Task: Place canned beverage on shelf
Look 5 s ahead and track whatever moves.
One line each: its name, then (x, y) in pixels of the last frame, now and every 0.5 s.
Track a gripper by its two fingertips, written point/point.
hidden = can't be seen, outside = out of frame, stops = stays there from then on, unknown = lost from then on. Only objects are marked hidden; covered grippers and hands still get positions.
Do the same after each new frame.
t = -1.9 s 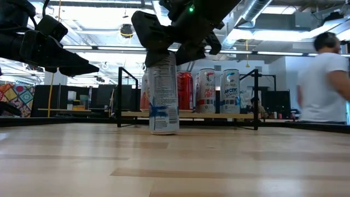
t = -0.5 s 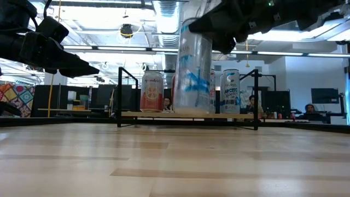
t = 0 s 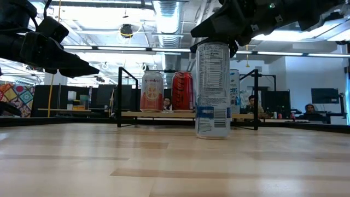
white and pink Celsius Peach Vibe can: hidden hidden hidden hidden hidden hidden (349, 95) (333, 96) (305, 97) (279, 99) (277, 100)
robot's right gripper: (188, 41)/(188, 55) (184, 28)/(184, 44) outside/(259, 24) outside outside outside outside outside (308, 104)/(308, 104) (285, 102)/(285, 102) (306, 91)/(306, 91)

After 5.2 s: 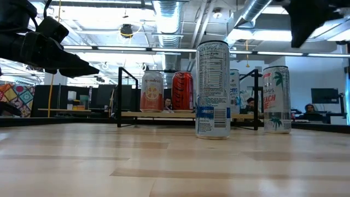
white and pink Celsius Peach Vibe can: (277, 100) (277, 100) (277, 100) (277, 100) (277, 100) (277, 100) (277, 100) (277, 100) (277, 100) (274, 100) (263, 87)
robot's right gripper: (293, 61)/(293, 61) (277, 44)/(283, 45) (262, 50)/(282, 53) (253, 48)/(278, 54) (253, 48)/(278, 54) (251, 67)/(276, 67) (259, 68)/(285, 66) (260, 70)/(286, 67) (261, 70)/(289, 69) (254, 72)/(280, 76) (250, 87)/(276, 87)

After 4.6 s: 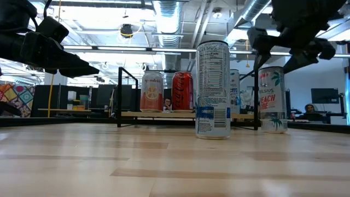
white and pink Celsius Peach Vibe can: (273, 100) (261, 84) (249, 68) (241, 59) hidden hidden hidden hidden hidden hidden hidden
robot's right gripper: (251, 73)/(277, 77) (251, 88)/(276, 87) (250, 79)/(268, 80) (225, 45)/(240, 44) (220, 41)/(230, 42) (211, 56)/(219, 61) (207, 66)/(214, 69) (205, 73)/(213, 75) (201, 76)/(209, 78) stops

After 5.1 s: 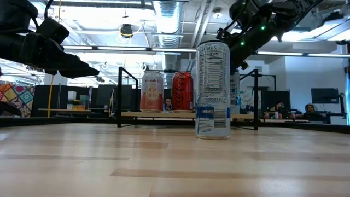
robot's right gripper: (201, 77)/(211, 79) (199, 66)/(209, 68) (195, 42)/(205, 46) outside (193, 14)/(201, 28) (194, 38)/(206, 50) (191, 50)/(206, 59) (196, 55)/(208, 60) (208, 17)/(211, 26) (201, 31)/(217, 46) (201, 38)/(217, 51)

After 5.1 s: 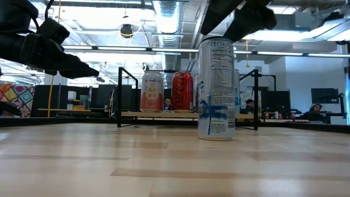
robot's right gripper: (200, 41)/(216, 53) (198, 49)/(213, 59) (204, 41)/(212, 49) (199, 10)/(214, 25) (210, 24)/(233, 39) (208, 36)/(229, 46) (199, 47)/(219, 56) (197, 49)/(221, 61) (191, 41)/(219, 57) (192, 49)/(222, 64) (189, 61)/(220, 73)

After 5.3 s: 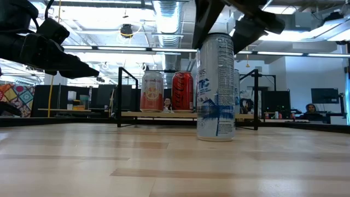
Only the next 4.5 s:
white and blue Celsius Arctic Vibe can: (216, 88) (218, 72) (220, 56) (223, 63) (225, 76) (225, 80) (224, 84) (222, 89) stops
robot's right gripper: (189, 56)/(217, 68) (199, 57)/(219, 64) (216, 15)/(220, 27) (214, 41)/(209, 53) (223, 41)/(210, 51) (221, 46)/(208, 58) (221, 46)/(208, 59) (221, 47)/(208, 61) (202, 19)/(202, 37) (211, 16)/(218, 28)

